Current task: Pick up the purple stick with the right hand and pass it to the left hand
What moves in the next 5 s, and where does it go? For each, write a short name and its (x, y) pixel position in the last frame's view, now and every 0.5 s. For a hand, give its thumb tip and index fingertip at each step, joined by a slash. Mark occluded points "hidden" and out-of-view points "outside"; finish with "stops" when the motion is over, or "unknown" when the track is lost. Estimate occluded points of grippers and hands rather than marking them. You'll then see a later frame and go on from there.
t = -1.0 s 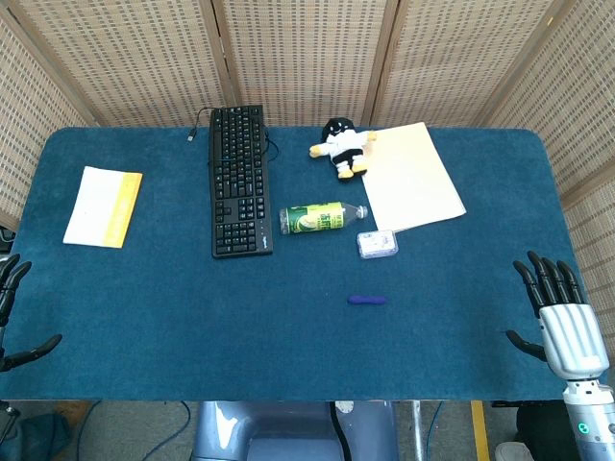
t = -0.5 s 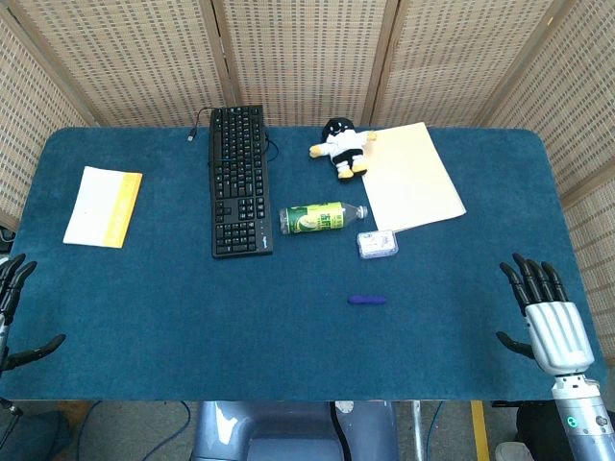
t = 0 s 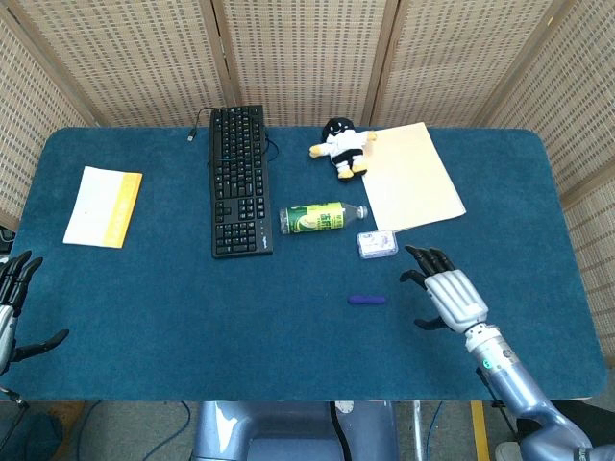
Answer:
purple clay stick: (367, 300) (367, 300) (367, 300) (367, 300) (367, 300) (367, 302) (360, 300) (340, 290) (308, 277) (290, 272) (292, 274)
left robot hand: (67, 331)/(41, 258) (70, 328)/(46, 256) (71, 328)/(48, 256) (72, 328)/(48, 256) (72, 328)/(48, 256) (72, 328)/(48, 256) (71, 328)/(48, 255) (103, 313)/(98, 239) (179, 292)/(192, 233) (243, 286)/(257, 248) (267, 284)/(281, 260)
right robot hand: (415, 322)/(401, 279) (378, 314)/(370, 286) (374, 311)/(368, 290) (373, 308)/(368, 293) (372, 306)/(368, 295) (371, 305)/(368, 297) (365, 304)/(361, 295) (344, 295)/(342, 285) (312, 283)/(311, 273) (293, 278)/(294, 268) (294, 280)/(295, 270)

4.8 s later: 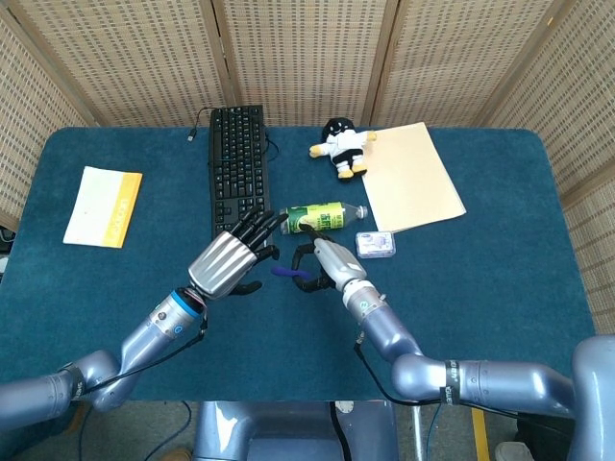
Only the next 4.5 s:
purple clay stick: (291, 273) (292, 277) (293, 277) (293, 277) (294, 277) (295, 277) (297, 276) (295, 270) (244, 229) (147, 176)
left robot hand: (260, 284)/(277, 256) (277, 282)/(287, 264) (282, 281)/(291, 267) (285, 280)/(293, 269) (284, 278)/(291, 268) (286, 278)/(290, 269) (283, 277)/(286, 269) (274, 266)/(276, 259) (234, 230)/(229, 221) (131, 180)/(121, 177)
right robot hand: (294, 279)/(295, 269) (295, 281)/(295, 272) (296, 282)/(296, 272) (296, 283)/(297, 273) (296, 283)/(297, 274) (297, 283)/(298, 275) (301, 281)/(301, 273) (310, 279)/(310, 271) (327, 277)/(327, 269) (351, 276)/(350, 268)

